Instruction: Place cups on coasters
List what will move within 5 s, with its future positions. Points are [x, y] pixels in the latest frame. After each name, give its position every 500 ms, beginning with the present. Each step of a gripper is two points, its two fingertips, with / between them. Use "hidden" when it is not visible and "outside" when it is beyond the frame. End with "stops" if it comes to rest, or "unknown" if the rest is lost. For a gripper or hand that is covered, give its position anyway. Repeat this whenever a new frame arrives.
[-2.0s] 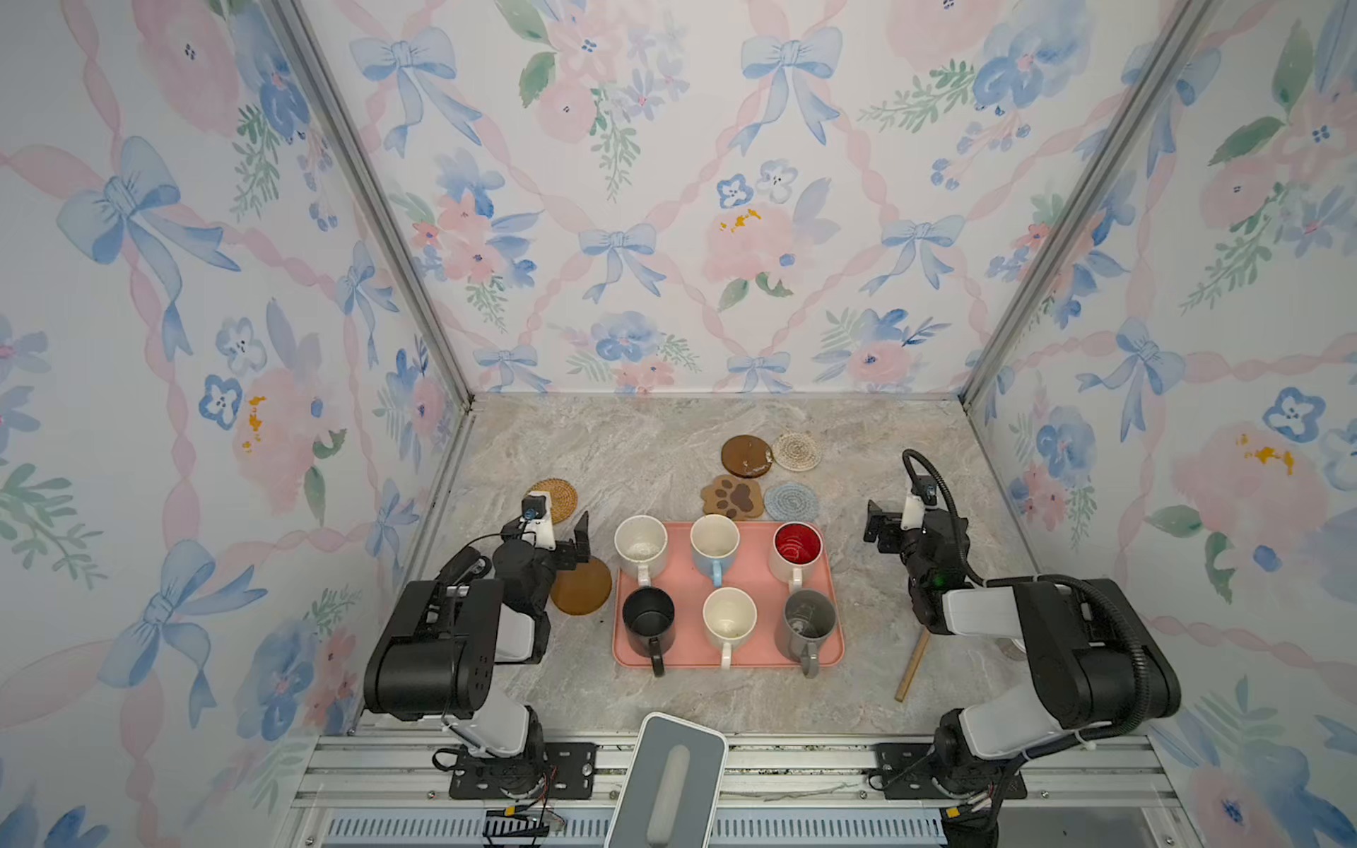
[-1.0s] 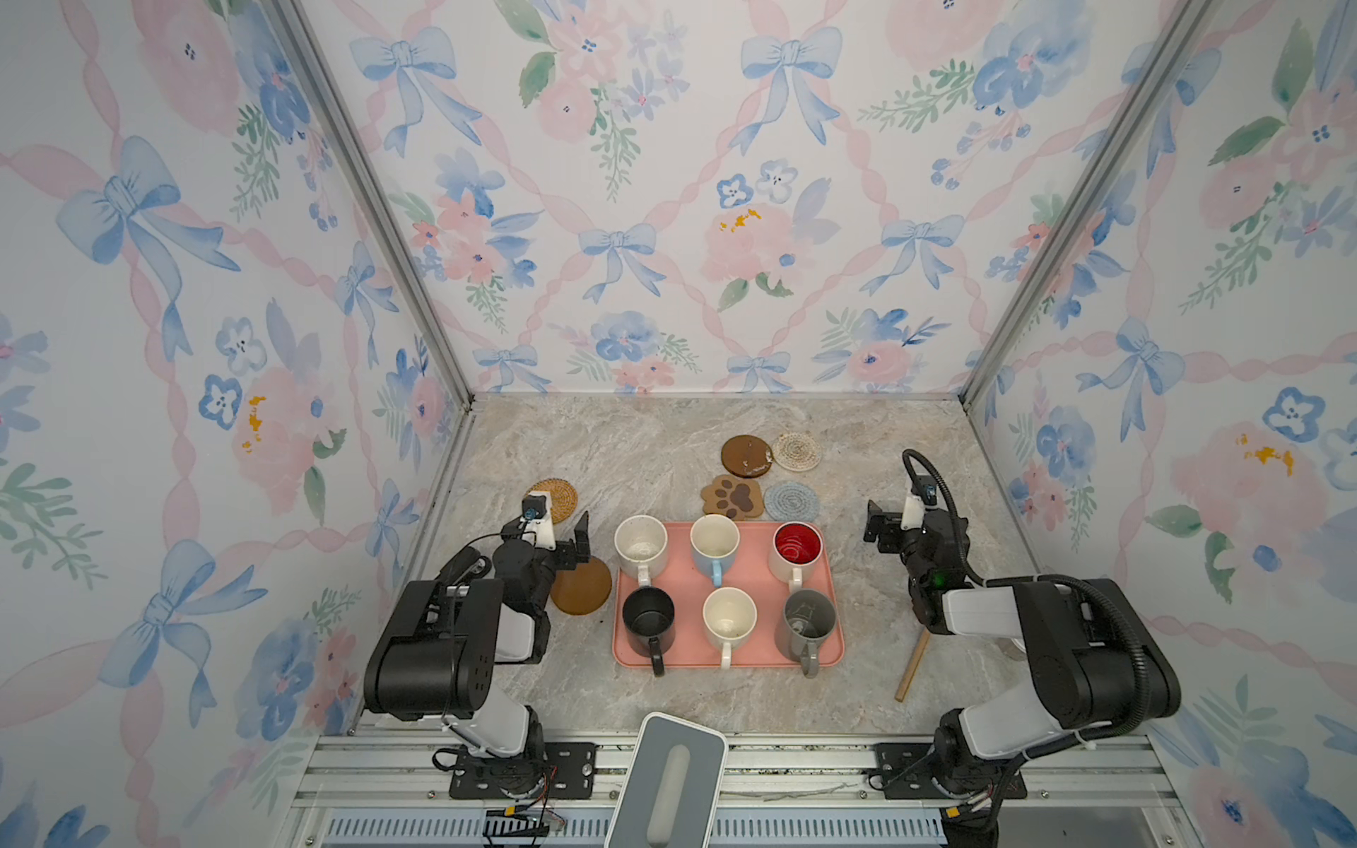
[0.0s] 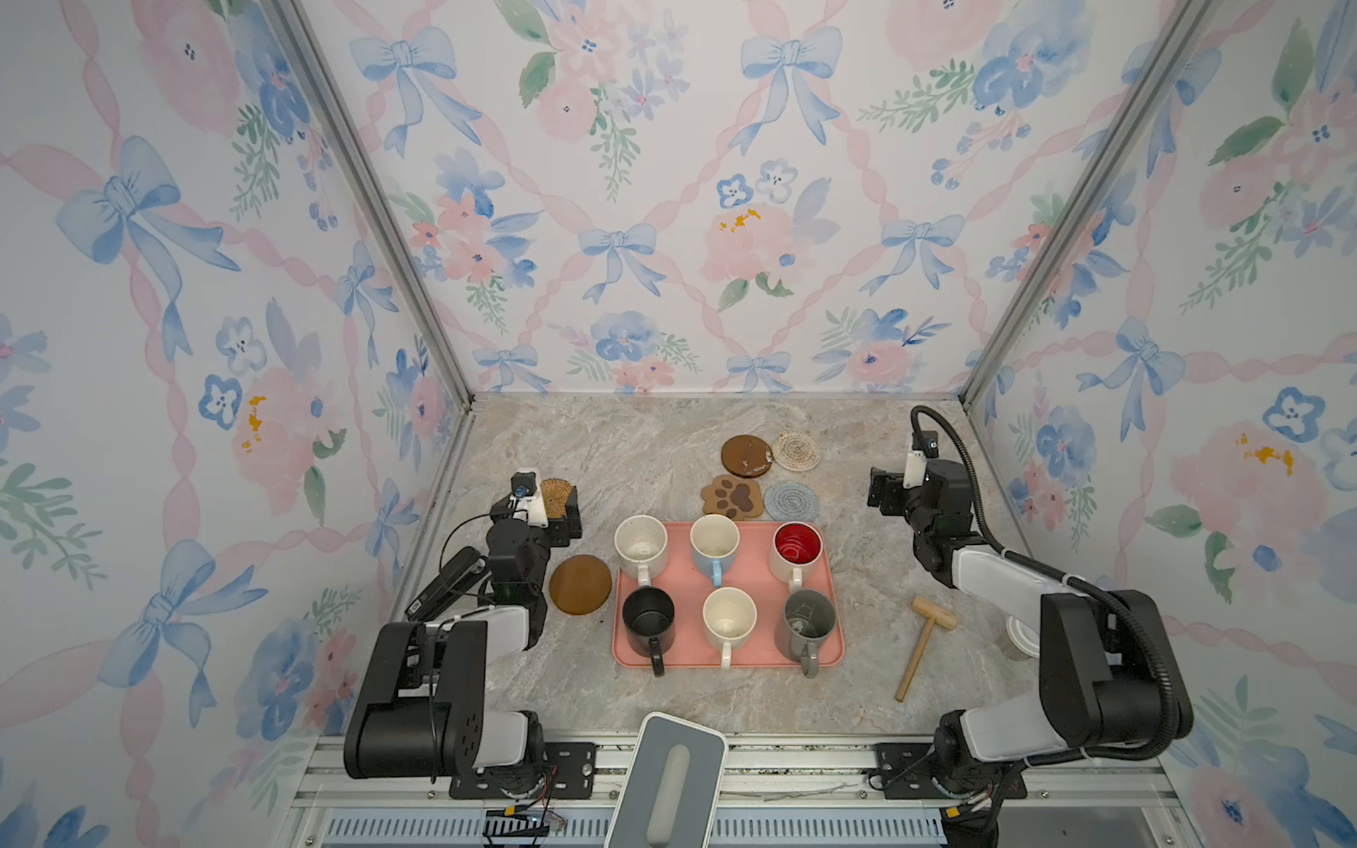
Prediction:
blue-grey woven coaster: [791, 500] [791, 500] [791, 500] [791, 500] [791, 500] [793, 500] [807, 500] [846, 498] [854, 500] [863, 501] [869, 502]
robot's left gripper: [523, 492]/[575, 493] [537, 447]/[582, 445] [586, 473]/[626, 470] [598, 480]/[639, 477] [603, 476]/[644, 473] stops
robot's right gripper: [872, 473]/[919, 474] [858, 450]/[896, 449] [809, 479]/[834, 477] [796, 488]/[805, 489] [803, 490]/[803, 490] [800, 495]/[800, 495] [820, 496]/[820, 496] [854, 498]/[854, 498] [874, 497]/[874, 498] [878, 493]/[879, 493] [867, 471]/[867, 471]

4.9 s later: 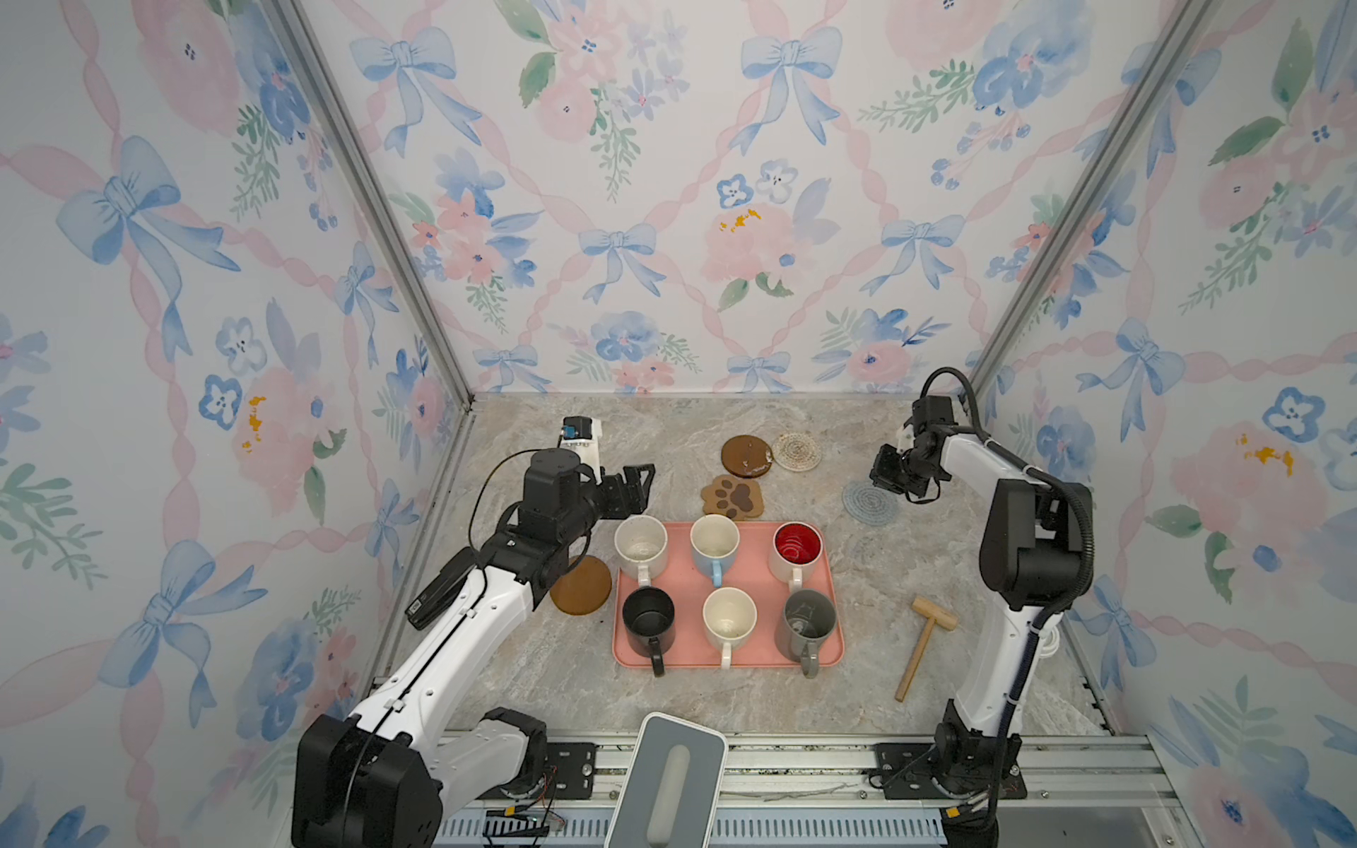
cream woven coaster: [797, 452] [797, 452] [797, 452] [799, 453] [806, 463] [815, 487] stops
robot's right gripper: [873, 482]/[873, 482] [801, 435]/[801, 435] [792, 443]/[792, 443] [795, 442]/[795, 442] [801, 454]/[801, 454] [812, 478]/[812, 478] [814, 483]/[814, 483] [814, 473]/[816, 474] [867, 482]/[867, 482] [875, 512]/[875, 512] [872, 506]/[872, 506]

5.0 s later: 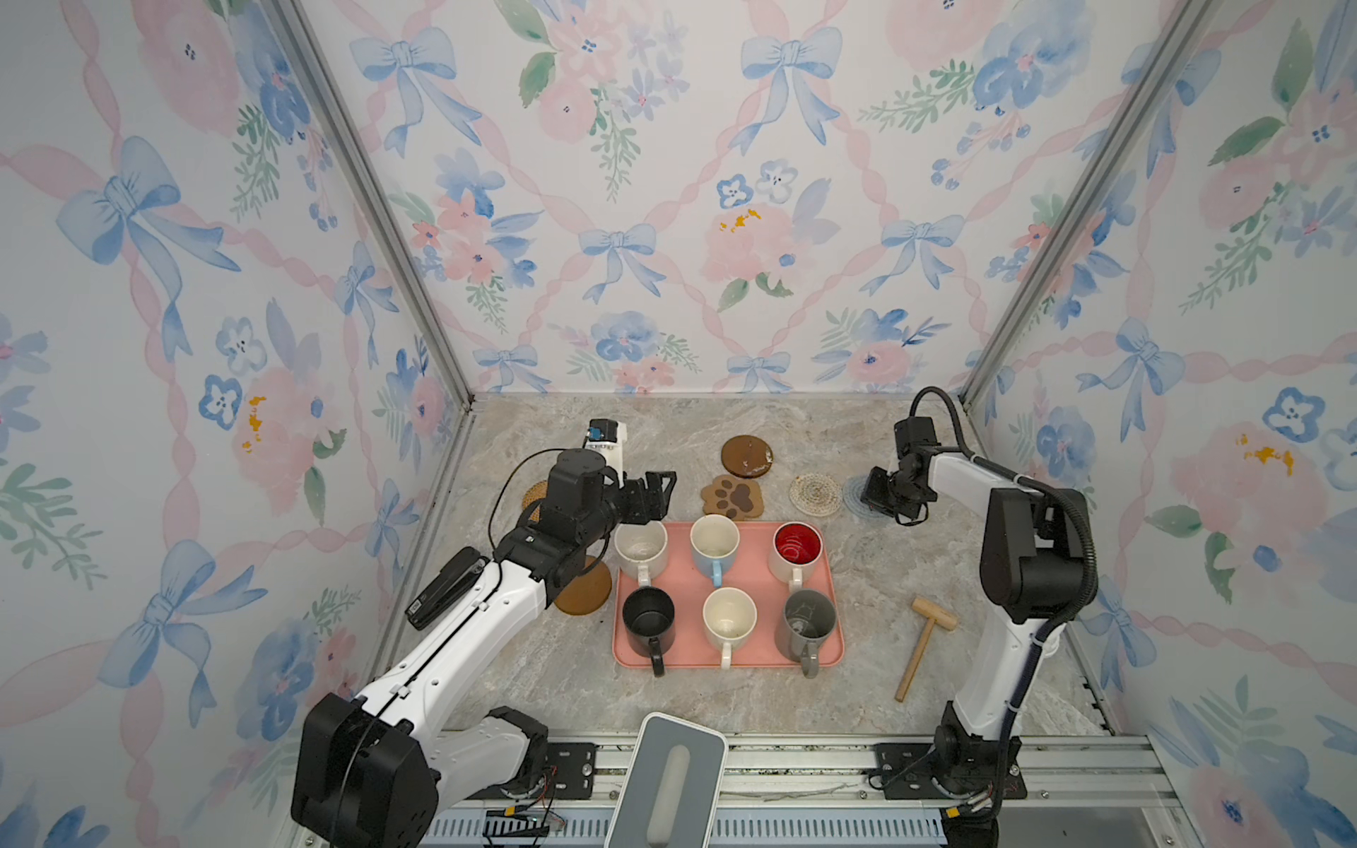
dark brown round coaster: [746, 456] [746, 456] [746, 456] [746, 456] [746, 456] [746, 456] [746, 456] [733, 454] [712, 454] [695, 452] [695, 452]
robot's left gripper: [629, 477]/[672, 477] [634, 462]/[677, 463] [705, 407]/[737, 415] [737, 433]/[766, 445] [748, 443]/[779, 457] [745, 448]/[777, 463] [740, 446]/[771, 460] [725, 441]/[756, 453] [701, 443]/[732, 453] [683, 450]/[716, 456] [689, 430]/[721, 435]
robot's right gripper: [872, 506]/[872, 506] [870, 501]/[870, 501] [884, 435]/[887, 436] [868, 472]/[877, 476] [878, 500]/[888, 504] stops

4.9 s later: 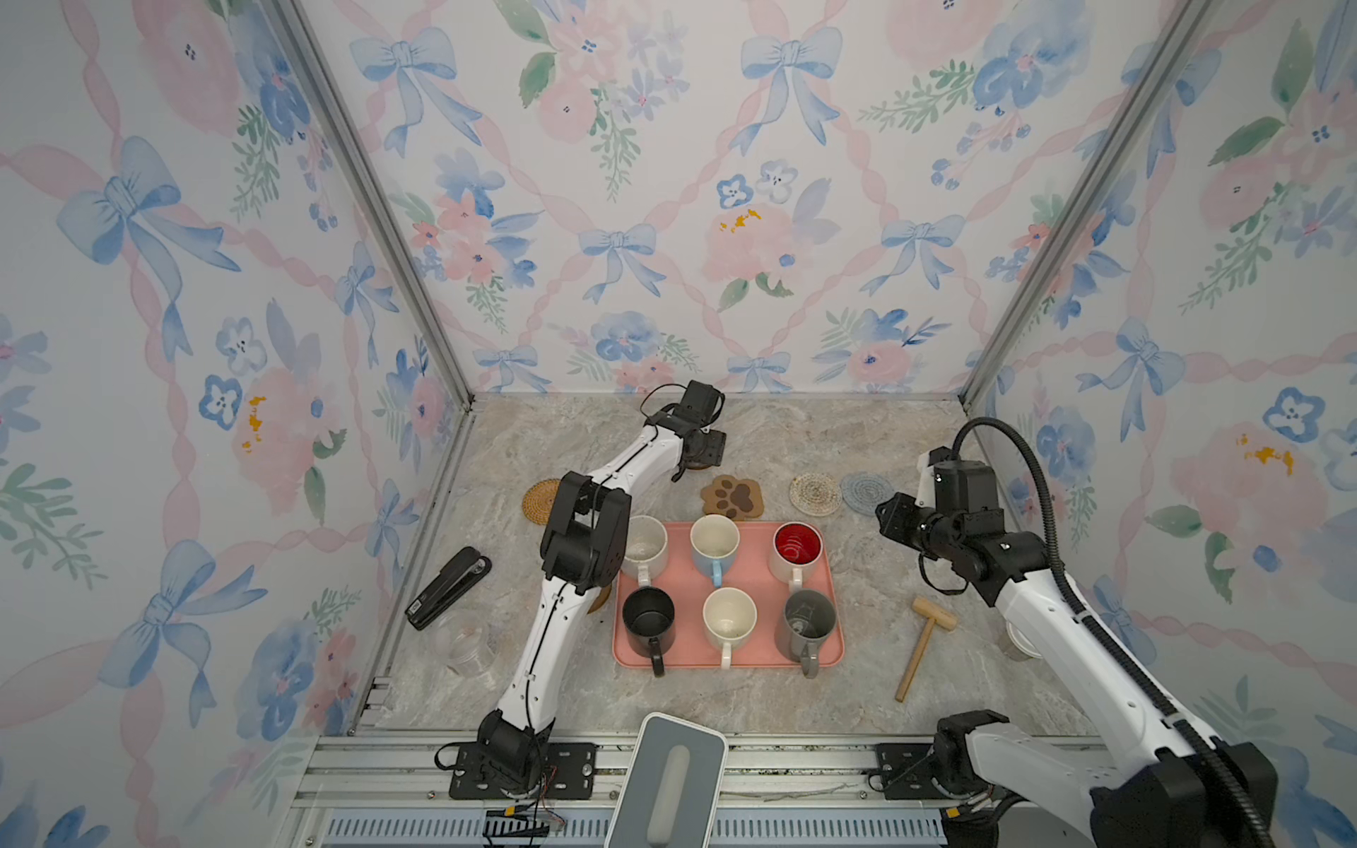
dark brown round coaster: [695, 452] [695, 452] [695, 452] [695, 452] [695, 458] [693, 466] [682, 478] [676, 487] stops
robot's left gripper: [685, 445]/[717, 450] [697, 427]/[728, 431] [699, 424]/[729, 427] [701, 420]/[730, 425] [700, 424]/[728, 432] [693, 436]/[720, 445] [681, 447]/[706, 455] [679, 459]/[704, 466] [692, 450]/[714, 456] [739, 473]/[740, 473] [742, 495]/[743, 495]

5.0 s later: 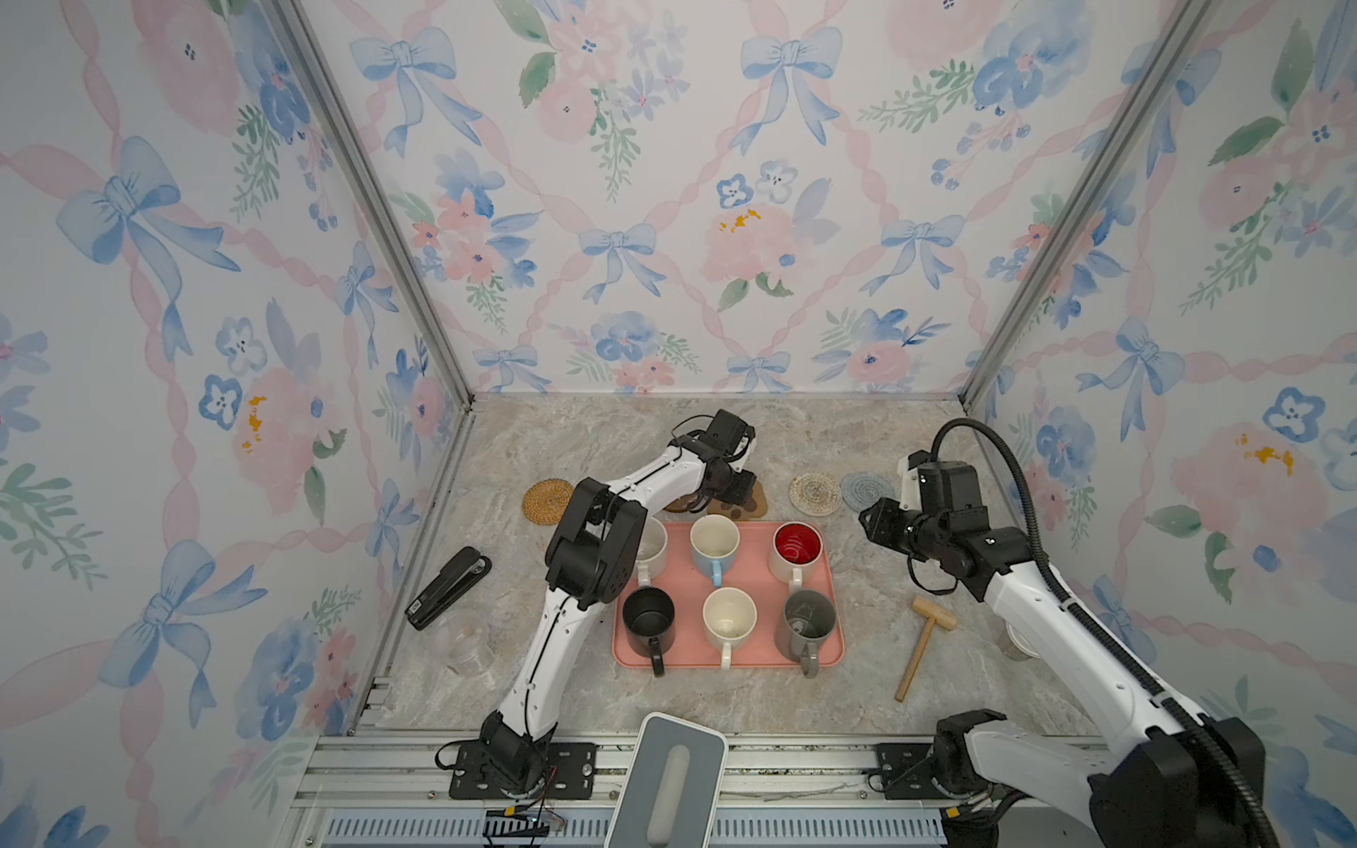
robot's left gripper: [742, 495]/[743, 495] [750, 496]/[751, 496] [758, 489]/[759, 489] [762, 487]/[763, 487] [766, 485]/[767, 485] [756, 466]/[758, 467] [700, 465]/[702, 465] [652, 471]/[653, 471] [632, 475]/[633, 475] [640, 491]/[641, 491] [659, 493]/[660, 492]
robot's right gripper: [859, 516]/[869, 521] [858, 516]/[869, 520] [858, 516]/[869, 520] [858, 516]/[869, 520] [858, 516]/[869, 520] [858, 516]/[868, 520] [820, 502]/[830, 505] [809, 499]/[819, 502] stops

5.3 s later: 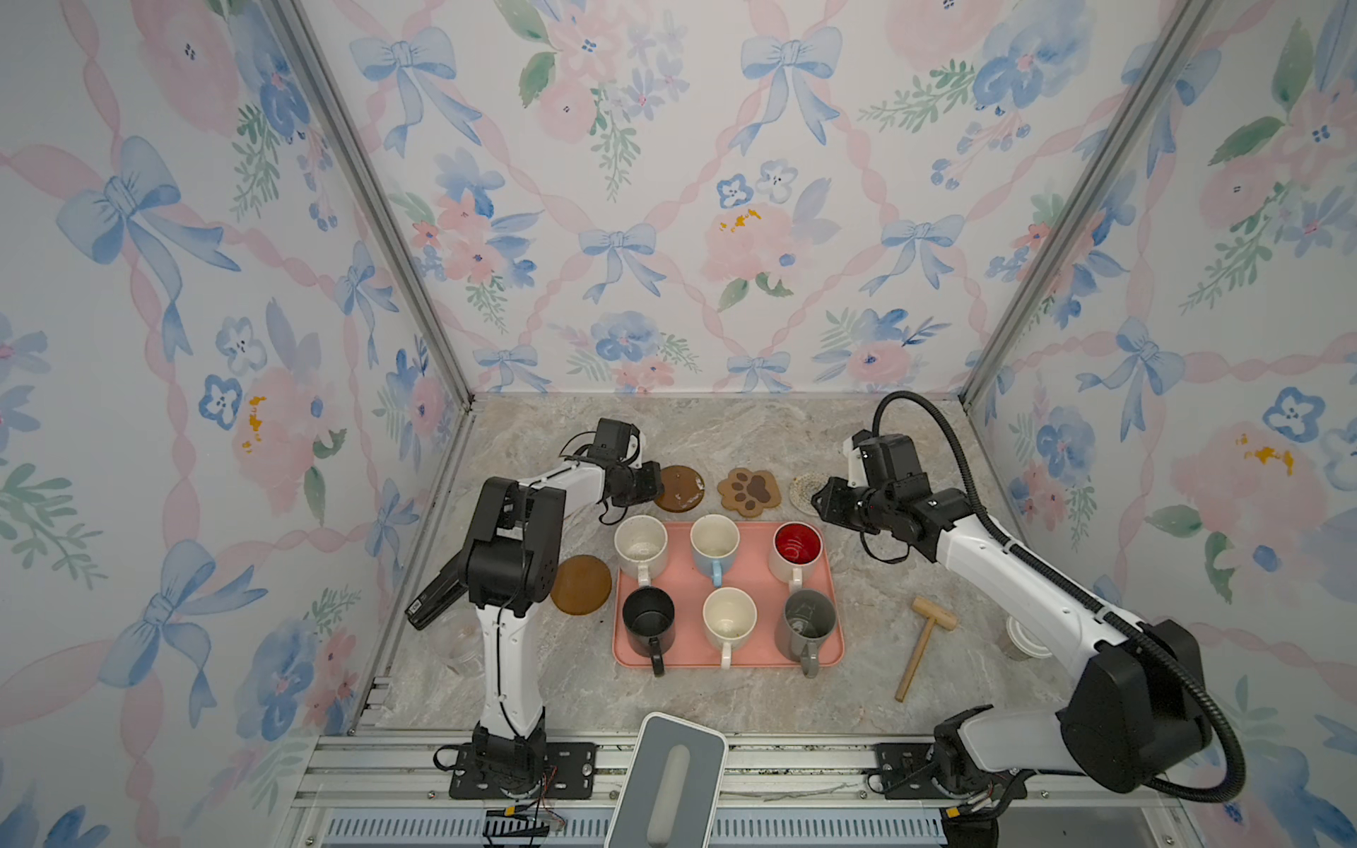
robot's left gripper: [662, 490]/[663, 490] [666, 488]/[667, 487] [639, 469]/[640, 469] [637, 477]/[638, 477] [646, 480]/[647, 480] [656, 483]/[657, 482] [665, 481]/[666, 481] [667, 479]/[668, 478] [644, 437]/[645, 437] [614, 438]/[615, 438] [596, 504]/[597, 503]
robot's right gripper: [813, 500]/[822, 503] [814, 503]/[823, 506] [816, 504]/[825, 508] [819, 504]/[829, 507] [823, 504]/[832, 508] [823, 508]/[833, 511] [825, 509]/[835, 512] [826, 509]/[836, 512] [825, 507]/[835, 511] [815, 503]/[825, 506] [792, 483]/[801, 485]

